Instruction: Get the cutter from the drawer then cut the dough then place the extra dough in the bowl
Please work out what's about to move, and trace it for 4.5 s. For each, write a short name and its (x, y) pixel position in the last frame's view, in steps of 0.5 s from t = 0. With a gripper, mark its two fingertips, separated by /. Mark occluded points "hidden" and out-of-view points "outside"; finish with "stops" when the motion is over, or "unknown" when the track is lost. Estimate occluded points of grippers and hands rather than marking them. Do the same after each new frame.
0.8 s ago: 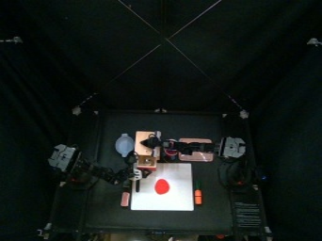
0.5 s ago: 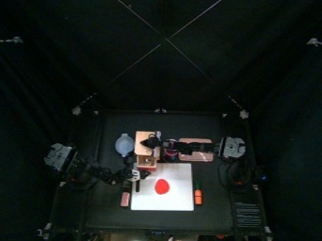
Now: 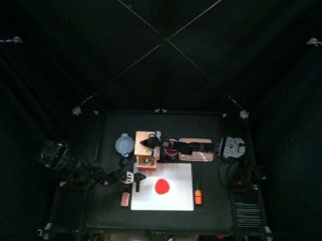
small metal cutter: (148, 161) (148, 161) (148, 161) (148, 161) (148, 161) (148, 161) hidden (147, 160) (157, 165) (174, 172)
left gripper: (146, 177)/(146, 178) (146, 177)/(147, 183) (143, 163)/(143, 173) (141, 161)/(141, 171) (139, 160)/(138, 170) (137, 159)/(137, 169) (137, 159)/(136, 168) (136, 158)/(136, 167) (136, 156)/(136, 165) (136, 153)/(137, 162)
right gripper: (140, 143)/(140, 142) (141, 143)/(141, 142) (141, 153)/(141, 151) (145, 159)/(145, 155) (147, 163)/(148, 157) (145, 163)/(145, 157) (146, 162)/(146, 158) (146, 161)/(146, 159) (156, 165)/(156, 163) (172, 172)/(172, 170)

